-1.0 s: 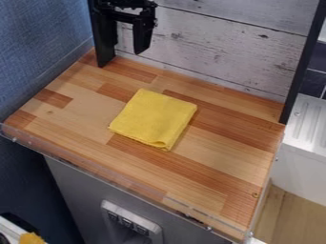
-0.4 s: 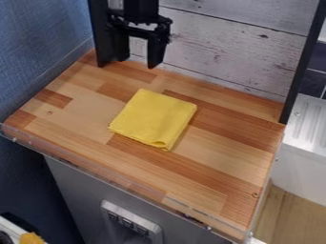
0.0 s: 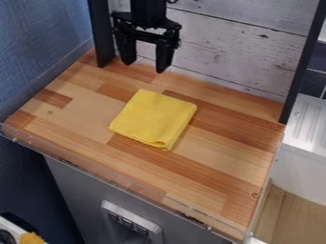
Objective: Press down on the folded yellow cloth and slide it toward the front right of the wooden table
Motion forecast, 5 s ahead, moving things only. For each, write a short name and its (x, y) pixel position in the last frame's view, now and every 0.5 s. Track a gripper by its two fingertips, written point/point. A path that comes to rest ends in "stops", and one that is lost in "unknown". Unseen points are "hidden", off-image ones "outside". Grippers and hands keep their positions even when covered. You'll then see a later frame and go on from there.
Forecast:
folded yellow cloth: (153, 119) (153, 119) (153, 119) (153, 119) (153, 119) (153, 119) (153, 119) (153, 119) (158, 122) (171, 133) (178, 138)
black robot gripper: (127, 65)/(159, 72) (126, 66)/(158, 74) (123, 63)/(155, 70) (129, 67)/(154, 73) (140, 80)/(152, 83) (145, 98)/(152, 100) (148, 120)/(153, 121) (147, 127)/(152, 128) (153, 131)/(158, 132) (166, 142)/(171, 143) (174, 148)/(179, 149)

